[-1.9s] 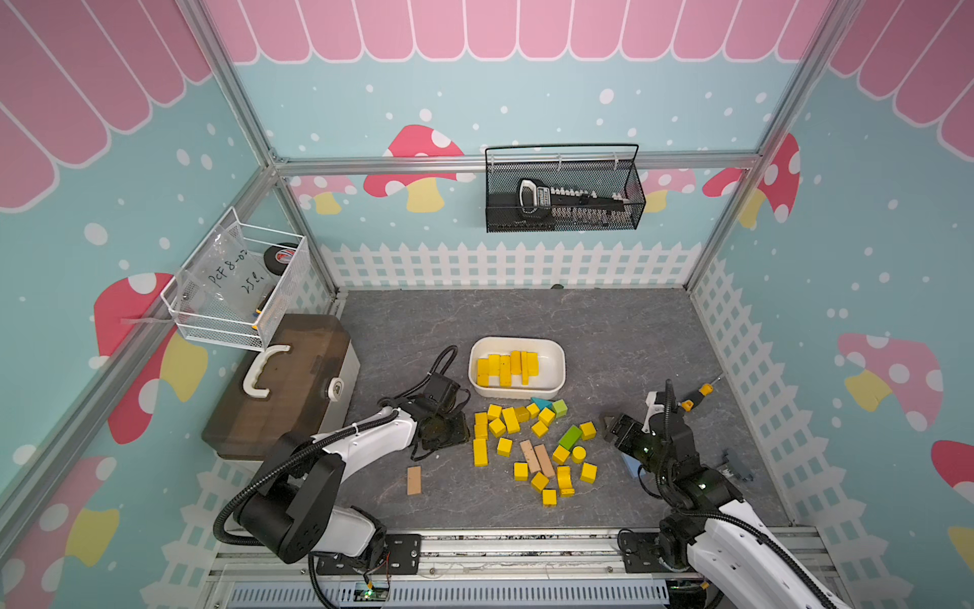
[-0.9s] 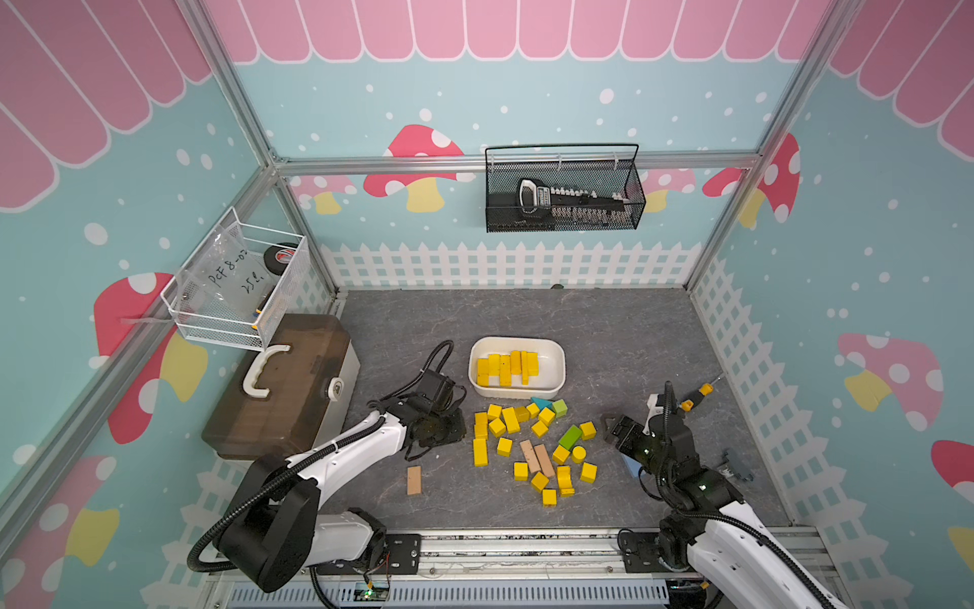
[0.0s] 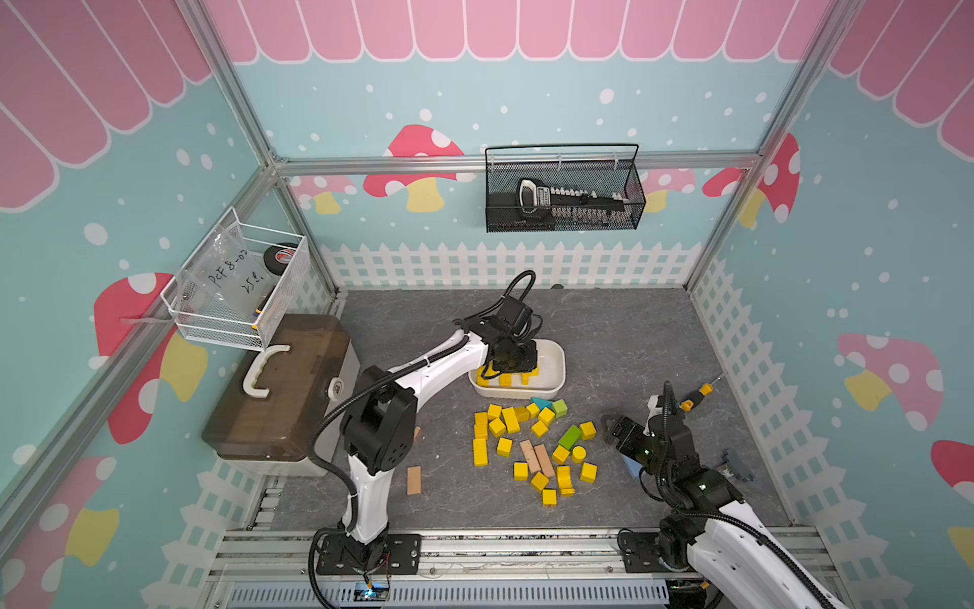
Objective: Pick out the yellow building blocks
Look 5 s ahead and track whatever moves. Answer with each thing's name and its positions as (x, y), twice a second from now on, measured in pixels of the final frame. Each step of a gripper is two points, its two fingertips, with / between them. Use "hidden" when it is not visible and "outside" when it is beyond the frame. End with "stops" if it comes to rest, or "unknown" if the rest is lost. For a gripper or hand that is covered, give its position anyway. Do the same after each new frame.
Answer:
robot's left gripper: (527, 366)/(534, 366) (549, 359)/(557, 359) (548, 357)/(555, 357) (544, 359)/(552, 359) (542, 356)/(549, 357) (539, 356)/(549, 357) (539, 355)/(551, 356) (536, 357)/(548, 358) (514, 371)/(527, 373) (479, 411)/(492, 413) (472, 426)/(486, 428)

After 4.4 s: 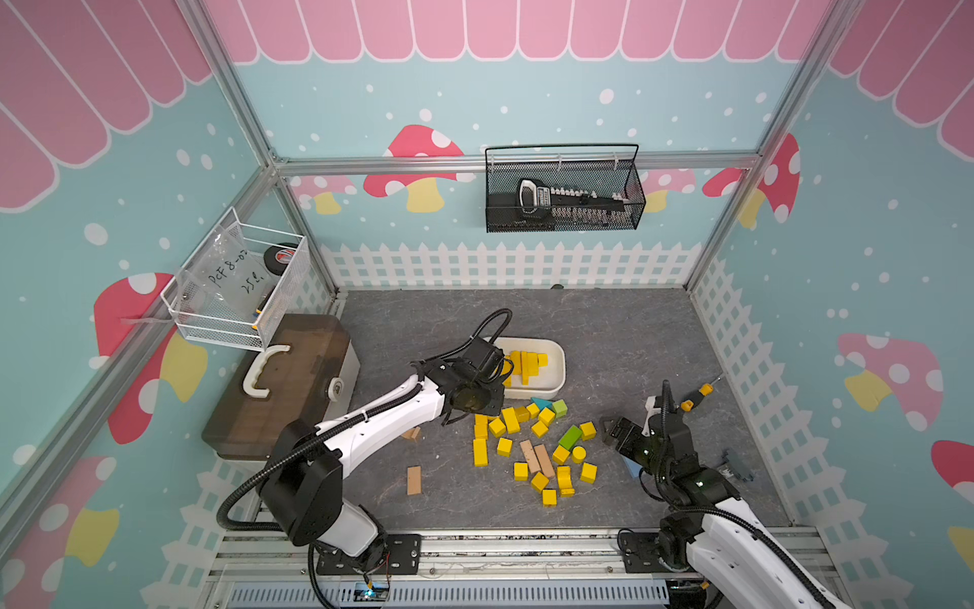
robot's left gripper: (487, 402)/(500, 403) (471, 426)/(485, 428) (473, 430)/(487, 432) (476, 428)/(490, 430) (475, 428)/(491, 430) (472, 431)/(489, 433) (472, 428)/(487, 430) (472, 427)/(483, 428) (477, 410)/(488, 411) (519, 366)/(530, 367) (541, 368)/(551, 368)

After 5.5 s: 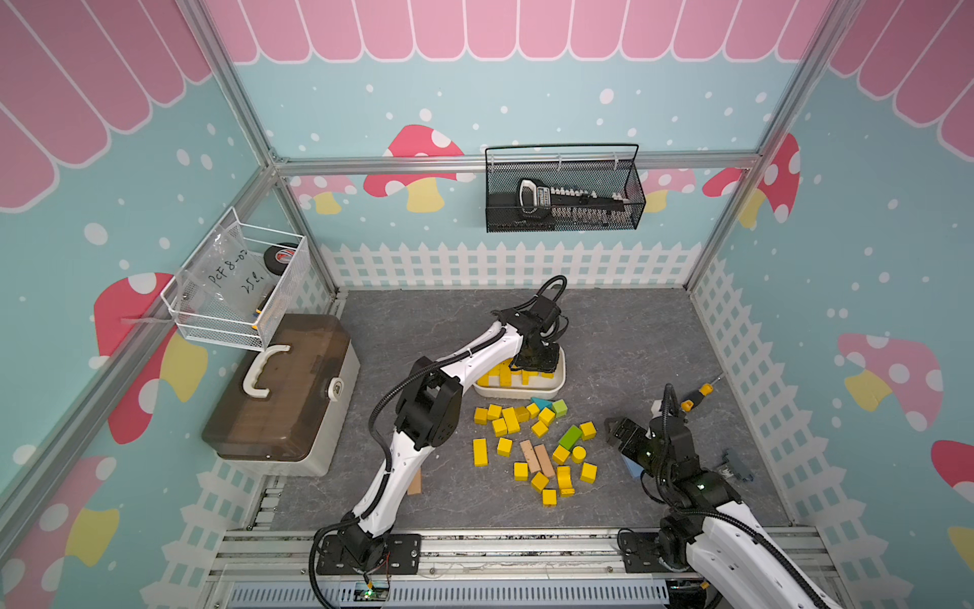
robot's left gripper: (543, 369)/(553, 370) (541, 366)/(552, 367) (539, 363)/(551, 364) (539, 362)/(551, 363) (556, 366)/(556, 367) (558, 369)/(558, 369) (550, 371)/(551, 371) (548, 368)/(554, 368) (539, 347)/(546, 347) (466, 378)/(482, 380) (434, 405)/(454, 409)
robot's right gripper: (607, 421)/(636, 440) (607, 422)/(635, 441) (607, 422)/(635, 441) (607, 421)/(635, 440) (607, 421)/(635, 440) (608, 420)/(636, 440) (608, 420)/(636, 439) (608, 420)/(636, 439) (602, 421)/(630, 439) (591, 420)/(619, 436) (586, 415)/(615, 430)

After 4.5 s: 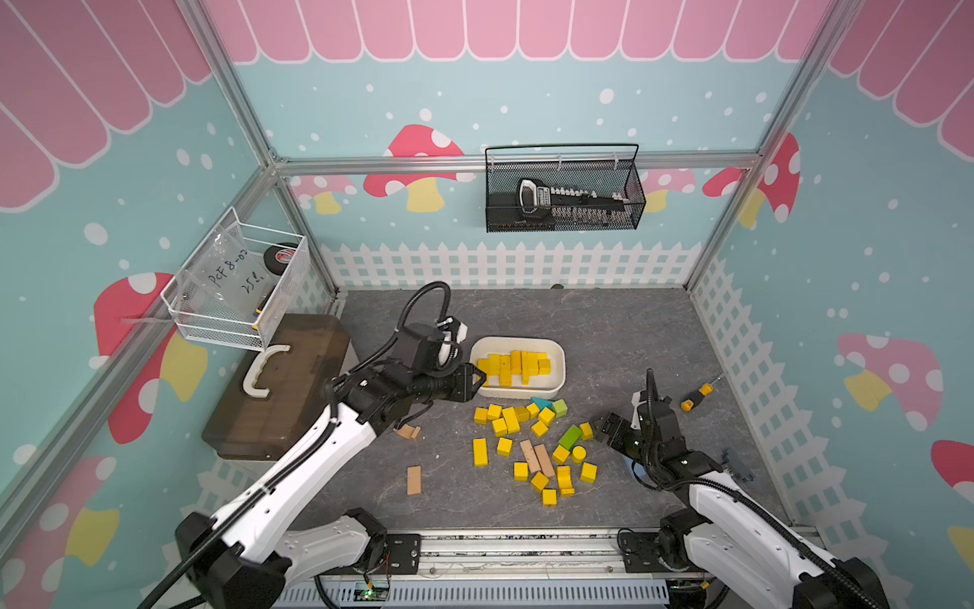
small yellow block: (587, 429) (587, 429) (587, 429) (587, 429) (587, 429) (587, 430) (588, 431) (588, 424) (587, 410) (578, 397) (571, 366)
robot's left gripper: (471, 376)/(485, 378) (434, 405)/(455, 409) (431, 412)/(451, 417) (433, 416)/(452, 418) (435, 415)/(454, 417) (434, 412)/(451, 414) (433, 411)/(450, 412) (427, 406)/(443, 405) (428, 405)/(444, 404) (432, 407)/(447, 404) (424, 403)/(440, 401)
robot's right gripper: (591, 420)/(620, 436) (586, 417)/(616, 432) (584, 406)/(617, 420) (580, 402)/(613, 413) (579, 415)/(604, 417) (582, 424)/(599, 424) (582, 430)/(599, 431) (586, 431)/(598, 431) (586, 412)/(595, 412) (576, 398)/(584, 399) (568, 366)/(577, 366)

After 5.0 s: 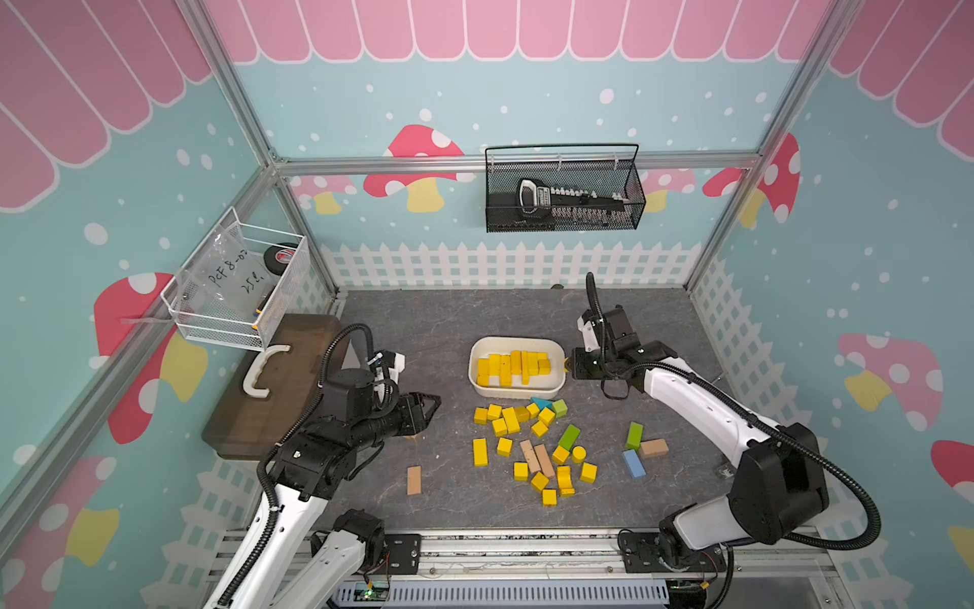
small yellow block: (571, 364) hidden hidden (548, 378) stops
robot's left gripper: (424, 402)/(440, 400) (420, 400)/(436, 397) (420, 399)/(435, 396) (420, 399)/(435, 396) (420, 399)/(435, 396) (420, 399)/(435, 396) (421, 399)/(437, 396) (440, 410)/(456, 407) (470, 416)/(486, 416) (479, 408)/(496, 409) (472, 411)/(489, 413)
robot's right gripper: (567, 365)/(576, 365) (545, 361)/(553, 362) (543, 371)/(551, 371) (543, 374)/(551, 375) (542, 370)/(554, 371) (541, 368)/(553, 368) (553, 363)/(566, 364) (584, 422)/(596, 423) (588, 416)/(602, 418) stops

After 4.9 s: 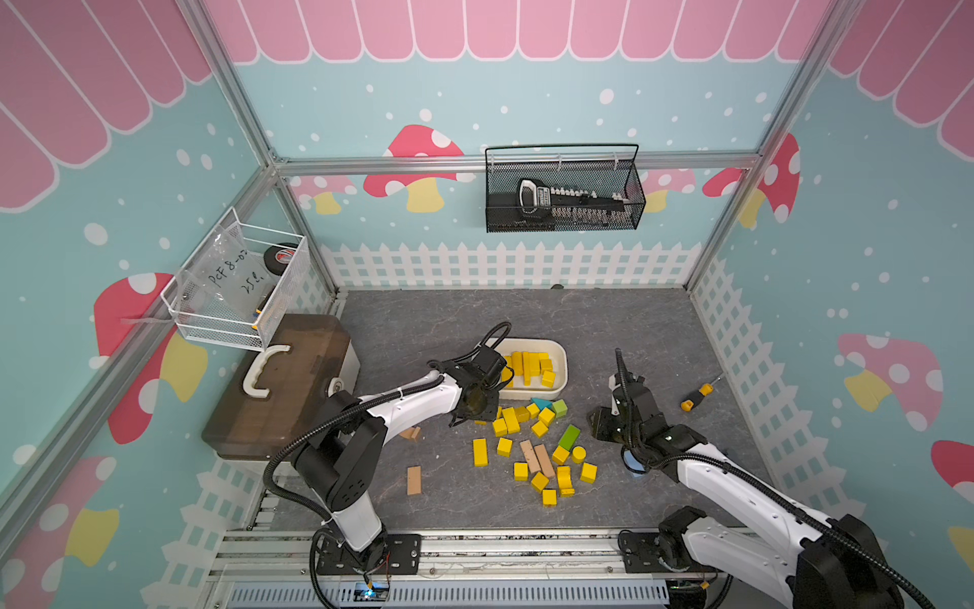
robot's left gripper: (474, 410)/(491, 412) (469, 410)/(484, 411) (464, 408)/(479, 407) (470, 414)/(486, 414) (475, 415)/(491, 417) (474, 413)/(490, 415) (465, 418)/(481, 419) (463, 421)/(478, 422) (462, 422)/(477, 423) (463, 424)/(476, 424) (473, 407)/(483, 407)

